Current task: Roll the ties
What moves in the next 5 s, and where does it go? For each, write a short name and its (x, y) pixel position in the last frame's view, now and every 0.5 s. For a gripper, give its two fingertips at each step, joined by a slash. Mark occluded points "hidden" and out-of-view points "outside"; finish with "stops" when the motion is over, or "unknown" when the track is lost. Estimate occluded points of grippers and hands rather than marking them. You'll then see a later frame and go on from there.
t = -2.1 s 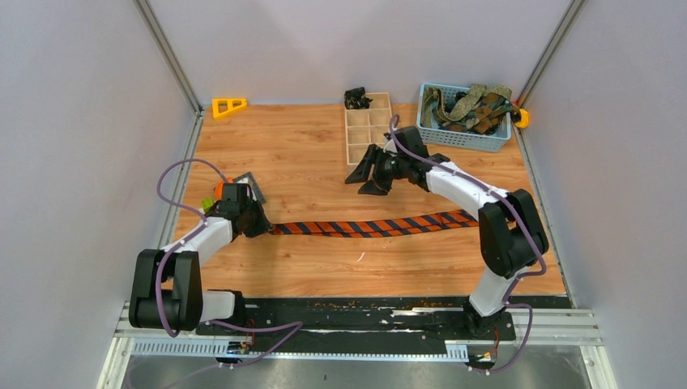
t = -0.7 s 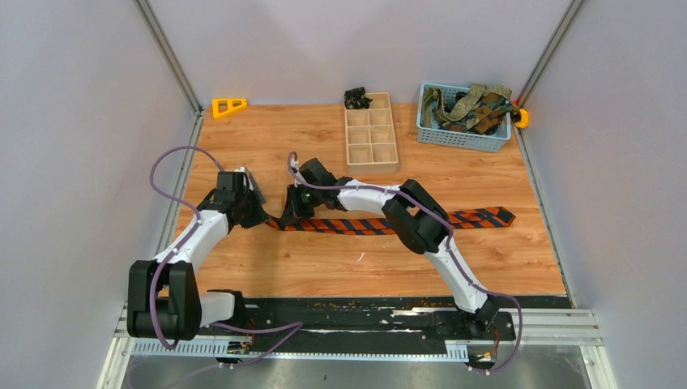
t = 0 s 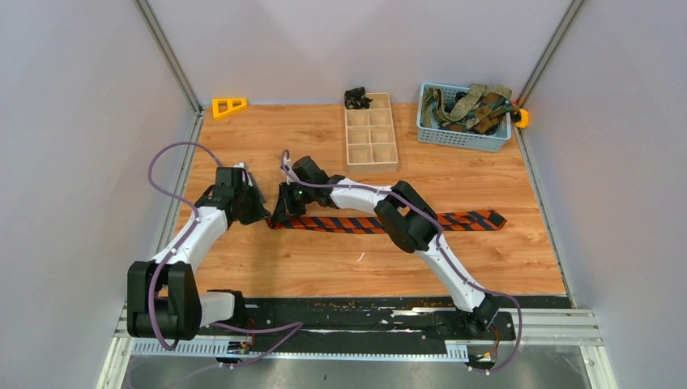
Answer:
robot's right gripper: (273, 221)/(274, 221) (272, 221)/(273, 221) (280, 220)/(281, 220) (286, 212)/(287, 212) (280, 227)/(280, 228) (273, 221)/(274, 221) (275, 219)/(276, 219) (284, 211)/(285, 211) (276, 222)/(277, 222) (270, 220)/(271, 220) (277, 220)/(277, 220)

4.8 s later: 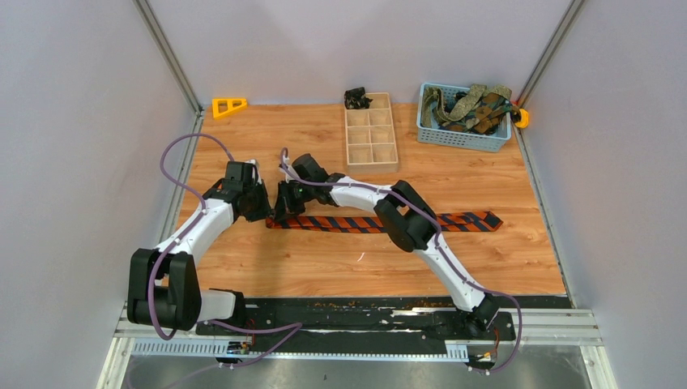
robot's left gripper: (273, 215)/(273, 215) (273, 215)/(273, 215) (274, 213)/(274, 213) (281, 212)/(281, 212) (290, 215)/(290, 215) (293, 217)/(295, 216) (291, 218)/(301, 214) (292, 217)/(297, 214) stops
robot's right gripper: (272, 220)/(273, 220) (279, 215)/(280, 215) (296, 218)/(297, 218) (299, 221)/(300, 221) (299, 221)/(300, 221) (300, 221)/(300, 221) (303, 218)/(306, 218) (298, 217)/(305, 217) (294, 213)/(300, 214) (295, 217)/(301, 218) (297, 219)/(299, 219)

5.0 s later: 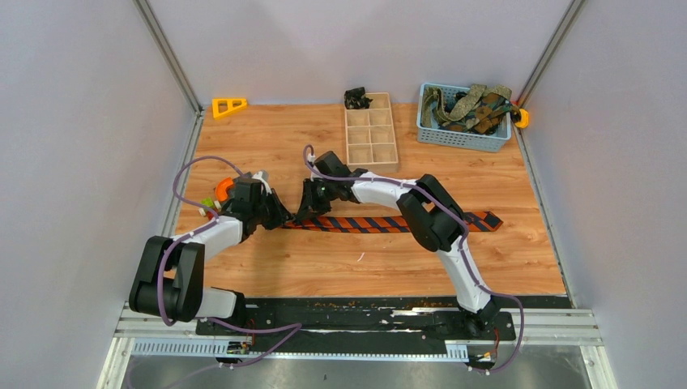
robot's left gripper: (294, 218)/(294, 218) (289, 213)/(289, 213) (281, 221)/(281, 221) stops

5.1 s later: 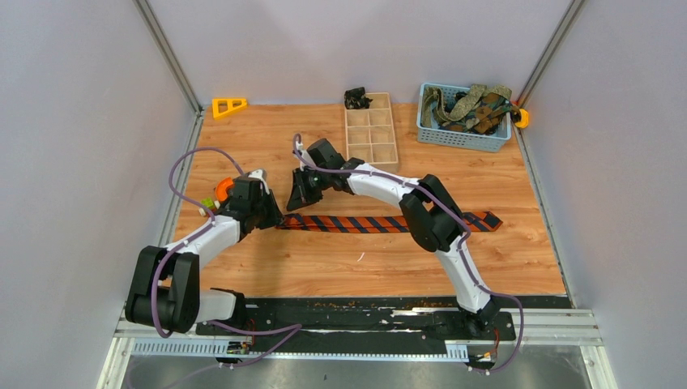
robot's right gripper: (288, 210)/(289, 209) (295, 220)/(296, 220) (295, 221)/(296, 221) (295, 221)/(296, 221) (295, 221)/(296, 221) (295, 221)/(296, 221) (296, 222)/(296, 222) (298, 221)/(300, 221) (292, 219)/(293, 219) (287, 221)/(287, 221) (278, 224)/(279, 224)

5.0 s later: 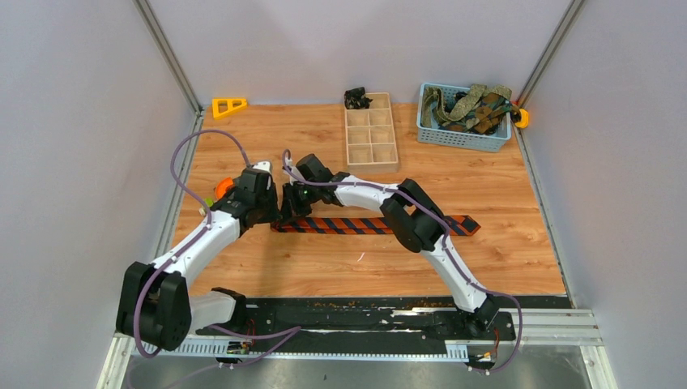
robot's left gripper: (277, 214)/(277, 214) (284, 218)/(284, 218) (288, 220)/(289, 220) (292, 220)/(303, 220) (294, 221)/(302, 220) (295, 219)/(296, 219) (283, 215)/(287, 214) (257, 221)/(272, 217) (262, 224)/(278, 219) (270, 226)/(284, 222) (276, 226)/(286, 222)
robot's right gripper: (278, 224)/(279, 224) (287, 228)/(288, 228) (297, 217)/(298, 217) (304, 217)/(305, 217) (303, 215)/(304, 215) (297, 214)/(298, 214) (292, 217)/(292, 217) (293, 220)/(293, 220) (295, 222)/(296, 222) stops

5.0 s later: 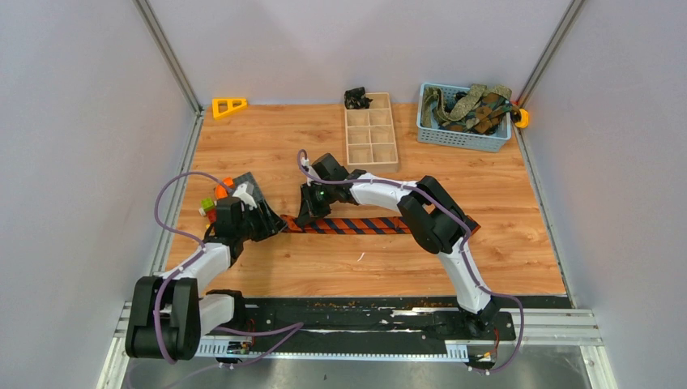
orange and navy striped tie: (376, 226) (376, 226) (376, 226) (374, 225) (373, 225) (371, 225) (368, 224) (366, 224) stops
robot's left gripper: (275, 227)/(286, 222) (283, 225)/(286, 224) (283, 224)/(283, 224) (281, 223)/(281, 223) (280, 221)/(280, 221) (279, 220)/(279, 220) (278, 216)/(278, 216) (279, 215)/(279, 215) (278, 215)/(278, 215) (281, 216)/(281, 216) (289, 216)/(289, 216)
robot's right gripper: (298, 225)/(299, 225) (298, 225)/(299, 225) (294, 220)/(296, 220) (294, 220)/(296, 220) (293, 221)/(295, 221) (294, 223)/(295, 223) (290, 221)/(292, 221) (287, 221)/(288, 221) (281, 220)/(283, 220) (280, 222)/(281, 222) (286, 222)/(287, 222)

